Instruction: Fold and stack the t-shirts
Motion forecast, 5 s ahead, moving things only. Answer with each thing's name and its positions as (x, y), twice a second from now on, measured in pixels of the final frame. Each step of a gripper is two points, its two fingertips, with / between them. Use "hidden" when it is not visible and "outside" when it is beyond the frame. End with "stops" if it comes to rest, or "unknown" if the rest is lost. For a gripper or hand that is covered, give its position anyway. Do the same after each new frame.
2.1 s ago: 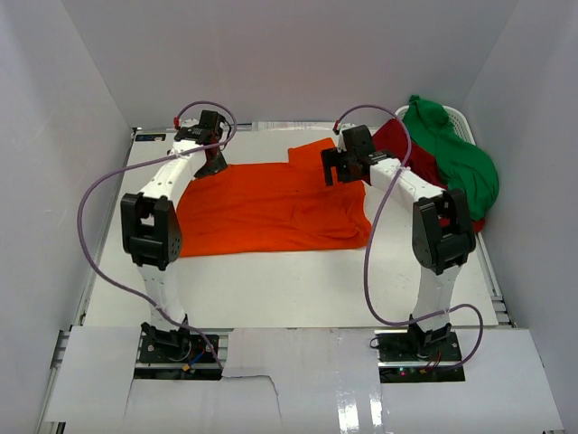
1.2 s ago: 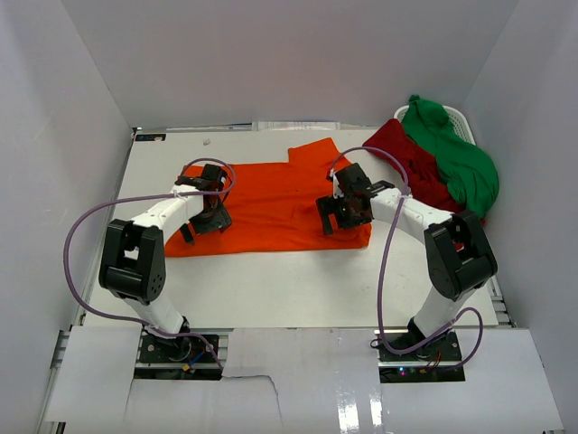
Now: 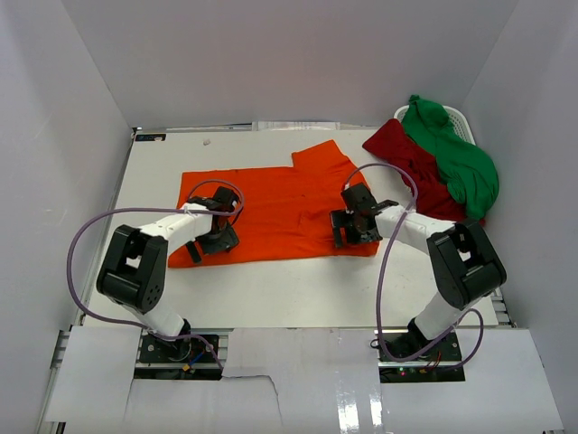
orange t-shirt: (279, 210) (285, 230) (286, 231) (286, 231) (286, 231) (286, 231) (286, 231) (285, 227) stops
robot's left gripper: (201, 264)/(227, 252) (196, 287)/(224, 277) (198, 271)/(226, 262) (202, 251)/(230, 242) (237, 232)/(266, 228) (247, 235)/(276, 232) (244, 237)/(273, 235) (242, 240)/(271, 238) (238, 246)/(267, 245) (227, 246)/(255, 243) (176, 197)/(202, 185)
robot's right gripper: (340, 246)/(365, 242) (348, 266)/(374, 263) (352, 270)/(378, 266) (351, 258)/(378, 254) (349, 238)/(368, 235) (348, 229)/(361, 226) (354, 223)/(354, 223) (344, 205)/(345, 205) (343, 200)/(343, 200) (341, 189)/(351, 187) (338, 166)/(349, 164)

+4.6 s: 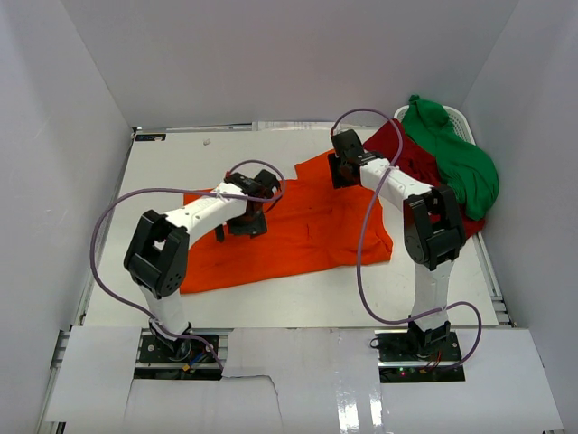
robot's left gripper: (221, 240)/(249, 236) (173, 196)/(198, 183) (177, 196)/(202, 184) (171, 195)/(195, 182) (170, 195)/(193, 181) (170, 197)/(193, 183) (169, 201)/(193, 187) (175, 206)/(191, 196) (174, 198)/(188, 188) (179, 199)/(191, 190) (185, 197)/(188, 194)
robot's right gripper: (340, 184)/(352, 181) (338, 167)/(350, 166) (330, 152)/(345, 149) (325, 150)/(339, 147) (331, 152)/(343, 151) (332, 153)/(339, 153) (335, 155)/(337, 155) stops

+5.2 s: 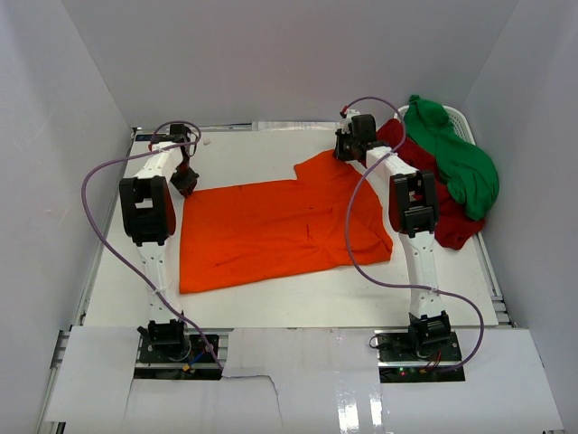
orange t-shirt: (284, 225) (284, 225) (284, 223) (284, 225) (284, 227) (284, 229) (284, 231) (284, 235) (284, 237) (284, 241) (284, 244)
robot's left gripper: (185, 197)/(188, 194) (186, 196)/(186, 196) (186, 194)/(186, 194) (181, 196)/(181, 196) (180, 205)/(180, 205) (180, 208)/(180, 208) (181, 199)/(181, 199) (181, 209)/(181, 209) (179, 208)/(179, 208) (179, 223)/(179, 223) (180, 231)/(180, 231)
robot's right gripper: (334, 155)/(334, 155) (333, 155)/(333, 155) (336, 136)/(336, 136) (341, 145)/(341, 145) (346, 150)/(346, 150) (351, 161)/(351, 161) (355, 168)/(355, 168) (359, 181)/(359, 181) (364, 185)/(364, 185) (368, 192)/(368, 192) (370, 209)/(370, 209)

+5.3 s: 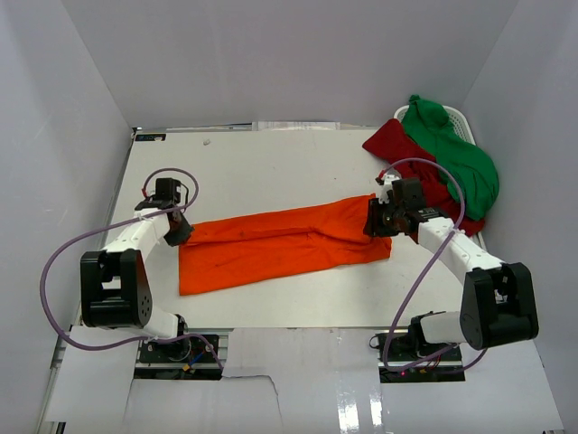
orange t-shirt: (284, 245) (284, 245) (284, 245) (284, 245) (284, 245) (284, 245) (284, 246) (284, 246) (284, 246) (281, 239) (277, 227)
robot's left gripper: (184, 241)/(184, 241) (167, 241)/(191, 224) (176, 236)/(200, 221) (179, 233)/(203, 218) (179, 232)/(203, 218) (179, 232)/(202, 218) (179, 231)/(203, 217) (202, 215)/(224, 208) (205, 227)/(222, 222) (204, 236)/(220, 231) (203, 243)/(220, 236)
robot's right gripper: (365, 231)/(373, 230) (358, 218)/(369, 217) (328, 209)/(338, 208) (319, 212)/(326, 212) (316, 221)/(316, 221) (312, 251)/(320, 251) (316, 223)/(325, 223) (339, 226)/(339, 226) (353, 235)/(353, 235) (354, 240)/(354, 240) (344, 197)/(344, 197)

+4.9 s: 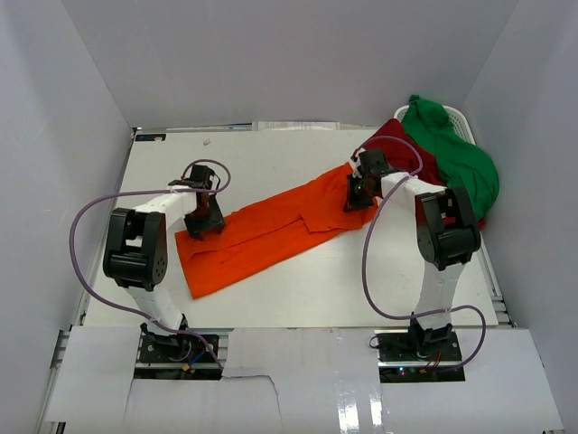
orange t-shirt: (276, 229) (279, 223) (294, 230) (304, 233) (309, 228) stops
robot's left gripper: (201, 239)/(219, 233) (221, 266)/(240, 258) (257, 287)/(277, 282) (275, 306)/(295, 296) (286, 297)/(310, 290) (262, 207)/(287, 195) (286, 163)/(308, 158) (308, 169)/(326, 169) (308, 175)/(325, 175) (279, 165)/(297, 161) (273, 162)/(291, 158)
robot's right gripper: (346, 210)/(346, 210) (335, 174)/(335, 174) (326, 165)/(326, 165) (325, 163)/(325, 163) (322, 157)/(327, 158) (327, 143)/(333, 144) (318, 234)/(325, 232) (326, 275)/(334, 275) (326, 287)/(333, 286) (326, 285)/(334, 284) (333, 283)/(342, 282)

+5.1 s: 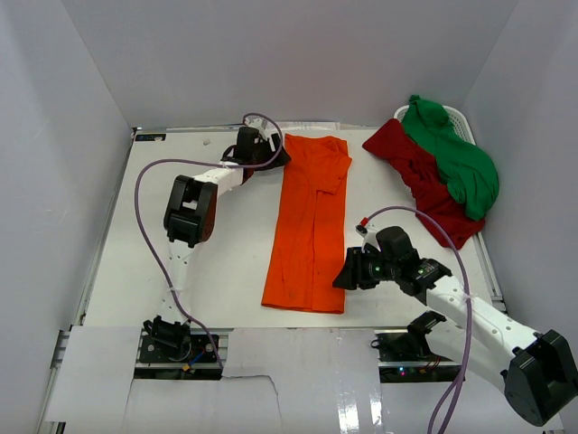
orange t-shirt: (310, 226) (310, 226) (309, 226) (307, 222) (304, 216) stops
robot's left gripper: (273, 162)/(291, 159) (284, 162)/(299, 159) (298, 163)/(312, 160) (295, 160)/(311, 158) (283, 156)/(300, 153) (293, 145)/(314, 140) (257, 236)/(281, 230) (237, 282)/(259, 274) (245, 280)/(267, 271) (257, 279)/(273, 273) (264, 283)/(274, 280)
robot's right gripper: (333, 284)/(342, 283) (333, 288)/(343, 287) (333, 290)/(343, 289) (334, 291)/(343, 290) (334, 291)/(343, 291) (334, 259)/(340, 258) (325, 273)/(342, 271) (334, 292)/(347, 293) (334, 291)/(340, 292) stops

